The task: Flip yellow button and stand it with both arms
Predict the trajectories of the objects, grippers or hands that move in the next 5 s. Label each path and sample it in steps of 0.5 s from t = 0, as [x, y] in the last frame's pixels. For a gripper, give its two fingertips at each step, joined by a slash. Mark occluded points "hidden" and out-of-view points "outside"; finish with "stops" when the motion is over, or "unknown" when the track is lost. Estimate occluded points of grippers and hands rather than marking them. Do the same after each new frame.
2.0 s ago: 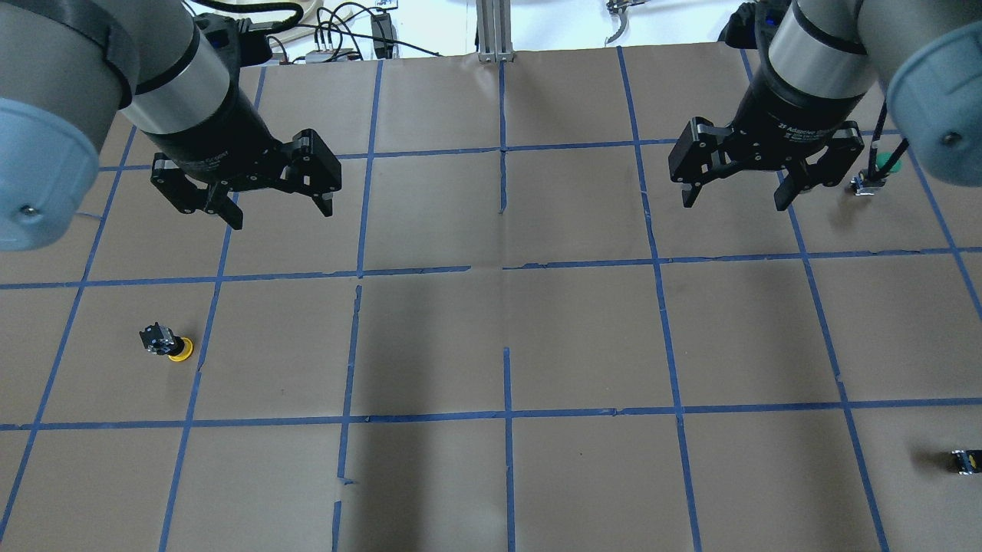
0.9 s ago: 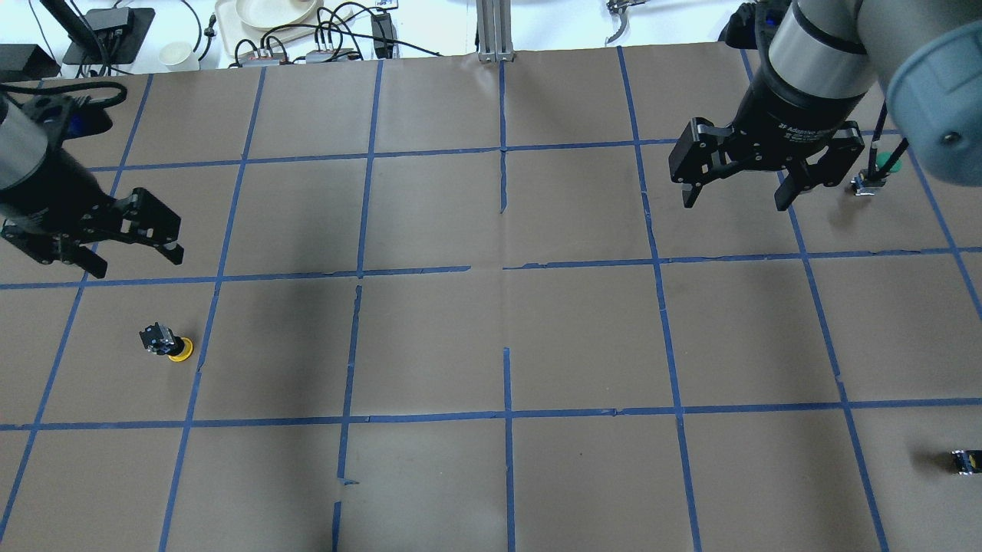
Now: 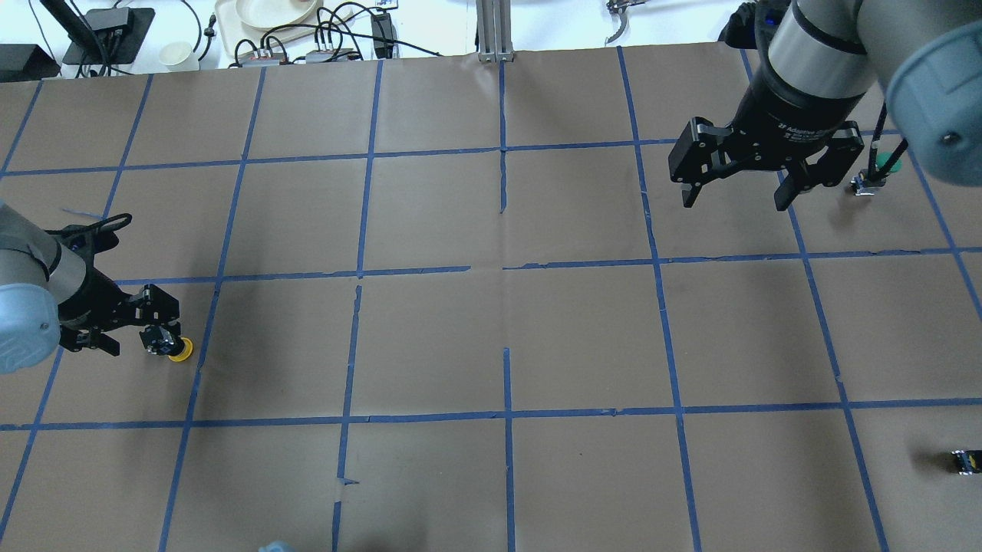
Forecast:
yellow push button: [166, 342] [166, 342] [193, 331] [298, 289] [413, 233] [502, 180] [521, 158] [532, 158] [541, 164] [549, 160] [554, 158]
robot's left gripper: [120, 349]/[176, 330] [131, 353]/[181, 336] [171, 337]/[190, 330] [276, 298]/[289, 288] [418, 240]/[424, 224] [506, 195]/[503, 175] [529, 174]/[521, 151] [538, 175]/[530, 153] [547, 181]/[539, 159] [554, 174]/[547, 152] [559, 174]/[552, 151]
robot's right gripper: [689, 200]/[774, 204] [689, 194]/[774, 198] [706, 211]/[799, 215] [705, 226]/[800, 232] [691, 237]/[781, 245] [642, 222]/[724, 251] [638, 153]/[706, 212] [627, 93]/[679, 177] [604, 87]/[646, 177] [587, 96]/[622, 187] [579, 98]/[606, 181]

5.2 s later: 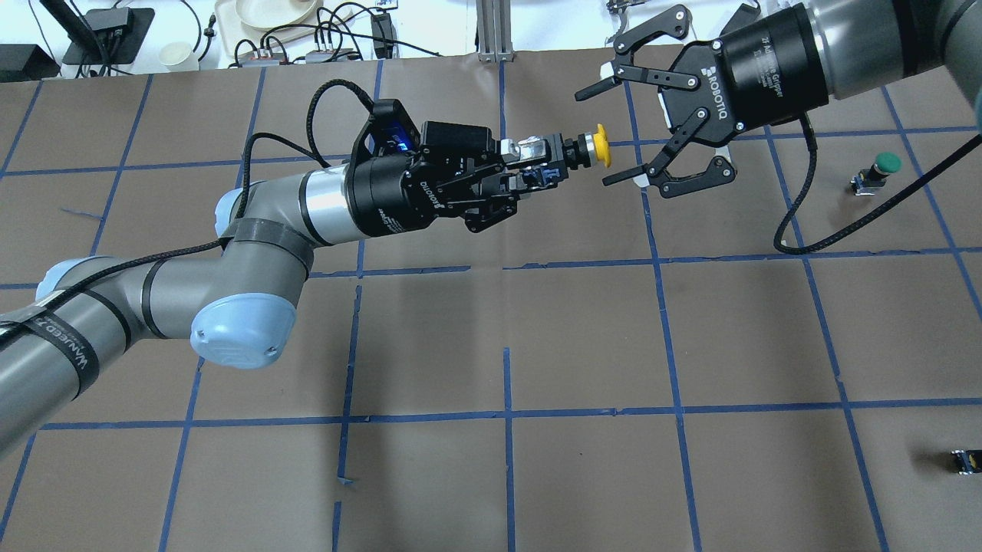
yellow push button: [555, 158] [554, 155] [579, 150] [621, 150] [746, 199] [873, 257] [914, 278] [937, 283] [946, 285] [939, 289] [932, 294]
robot's left gripper: [559, 173]/[553, 151] [560, 175]/[552, 151] [551, 192]/[533, 129] [526, 167]/[549, 99] [440, 185]/[494, 137] [298, 213]/[371, 196] [272, 217]/[348, 204] [268, 217]/[346, 205] [262, 222]/[341, 210] [253, 232]/[333, 221] [230, 234]/[311, 223]
robot's right gripper: [578, 96]/[604, 179] [576, 118]/[590, 162] [579, 115]/[592, 157] [634, 111]/[650, 150] [755, 169]/[782, 193] [868, 238]/[901, 242] [914, 261]/[943, 259] [936, 265]/[962, 258] [939, 270]/[962, 261] [927, 278]/[948, 268] [917, 285]/[937, 275]

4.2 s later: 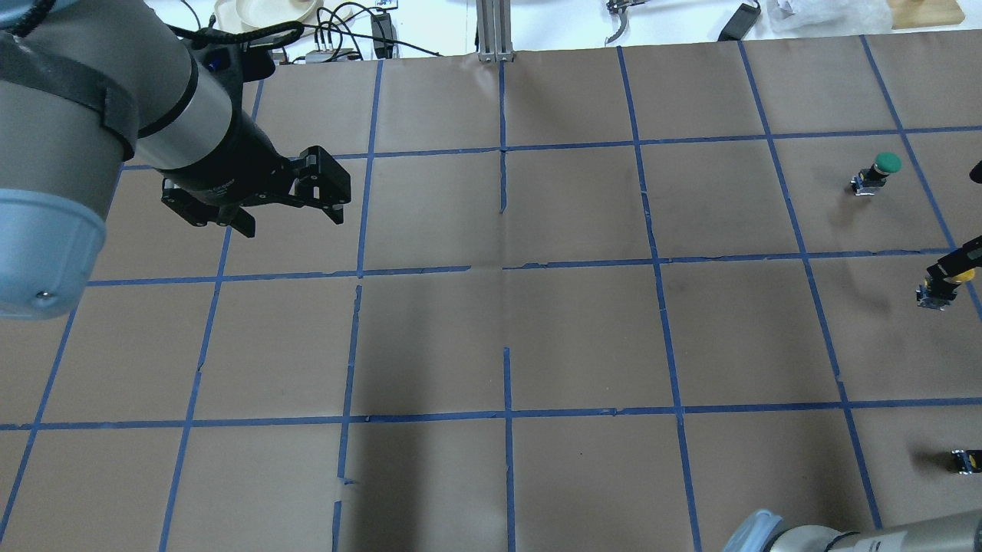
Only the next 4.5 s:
yellow push button: [944, 285] [937, 291] [930, 296] [923, 301] stops
robot's left gripper: [258, 228]/[338, 216] [244, 233]/[324, 222] [229, 233]/[309, 221] [221, 211]/[301, 198] [222, 199]/[303, 186] [224, 207]/[305, 195] stops
robot's right gripper: [936, 273]/[958, 263] [920, 280]/[941, 270] [917, 286]/[938, 277] [916, 287]/[937, 278] [913, 284]/[960, 266] [923, 266]/outside [852, 255]/[929, 250] [799, 251]/[893, 251] [760, 248]/[854, 251] [715, 251]/[807, 253]

